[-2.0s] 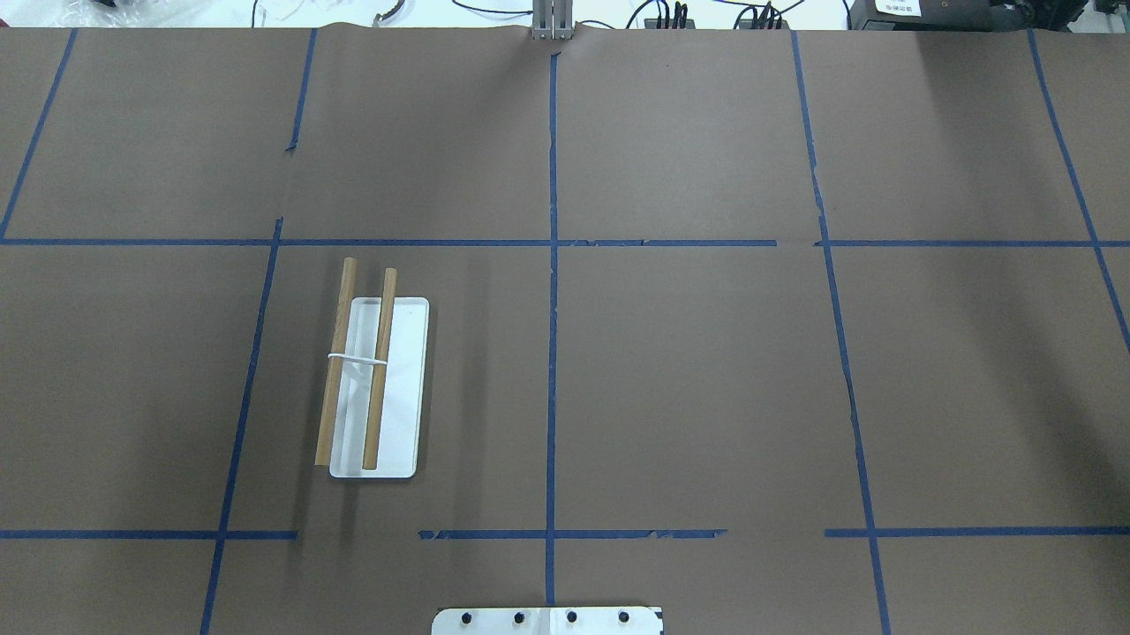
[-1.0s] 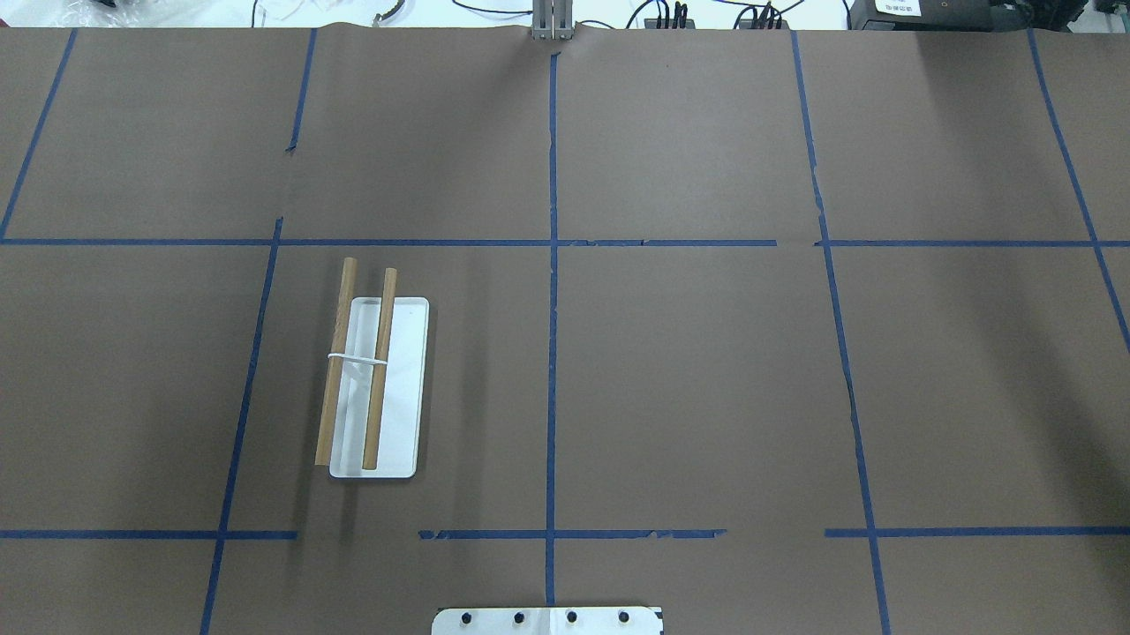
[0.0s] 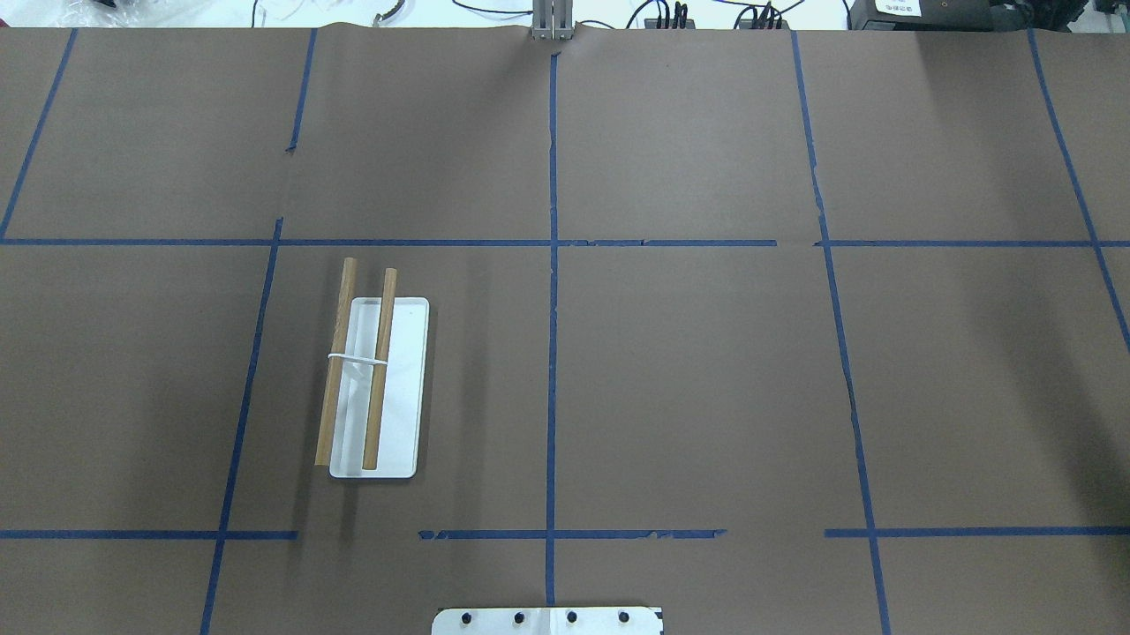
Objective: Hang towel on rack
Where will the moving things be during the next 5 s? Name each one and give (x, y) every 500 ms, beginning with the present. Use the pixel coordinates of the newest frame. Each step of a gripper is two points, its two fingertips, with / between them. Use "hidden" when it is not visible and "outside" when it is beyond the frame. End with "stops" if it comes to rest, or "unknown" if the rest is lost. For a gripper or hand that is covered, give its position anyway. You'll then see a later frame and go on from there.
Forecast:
purple towel: hidden hidden hidden hidden hidden hidden (765, 320) (565, 343) (491, 343) (501, 340) (508, 343)
robot's left gripper: outside outside outside outside outside outside/(7, 214) (157, 212)/(211, 191) (332, 246)/(394, 213) (427, 306)/(489, 253) (446, 324)/(505, 266) (469, 320)/(504, 286)
robot's right gripper: outside outside outside outside outside (1090, 288)/(1091, 288) (756, 242)/(757, 243) (550, 282)/(551, 283) (473, 278)/(474, 279) stops

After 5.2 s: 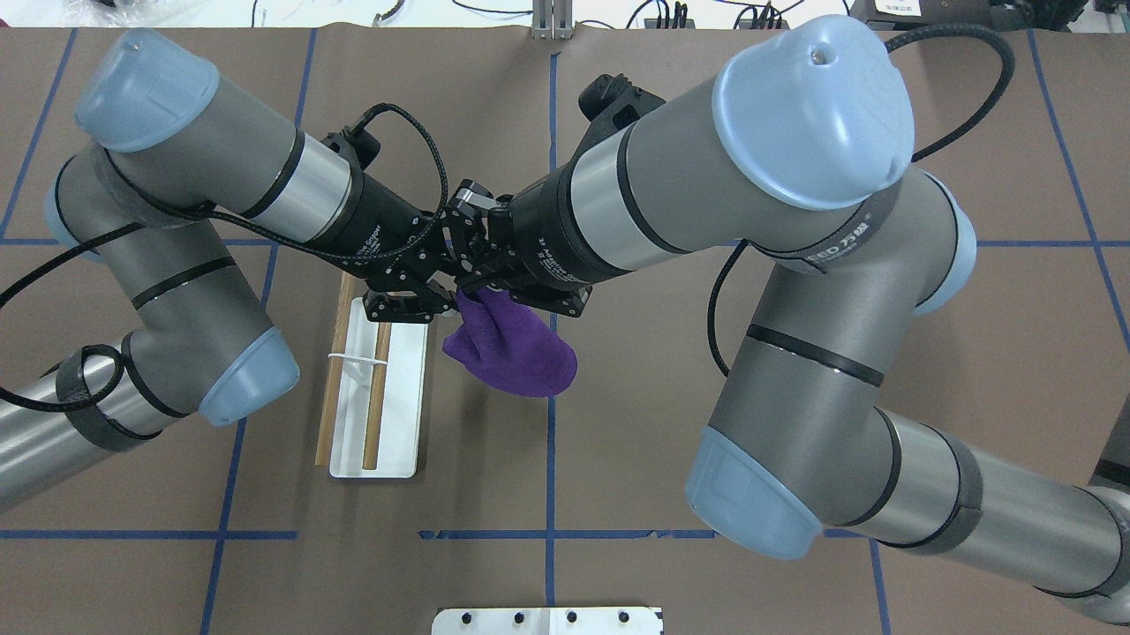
purple towel: (510, 346) (505, 342) (474, 345) (393, 352) (358, 346) (347, 347) (355, 348) (365, 349) stops
robot's left gripper: (482, 311)/(496, 298) (487, 306)/(489, 304) (458, 319)/(460, 317) (381, 337)/(383, 337) (330, 330)/(332, 330) (306, 334)/(308, 334) (276, 330)/(293, 335) (203, 276)/(247, 288) (35, 196)/(83, 226) outside outside
robot's right gripper: (464, 279)/(466, 280) (463, 279)/(467, 282) (484, 249)/(557, 308) (578, 250)/(651, 316) (597, 250)/(668, 317) (603, 251)/(673, 317) (609, 244)/(678, 310) (689, 207)/(753, 277) (922, 204)/(989, 249) (1108, 230)/outside outside

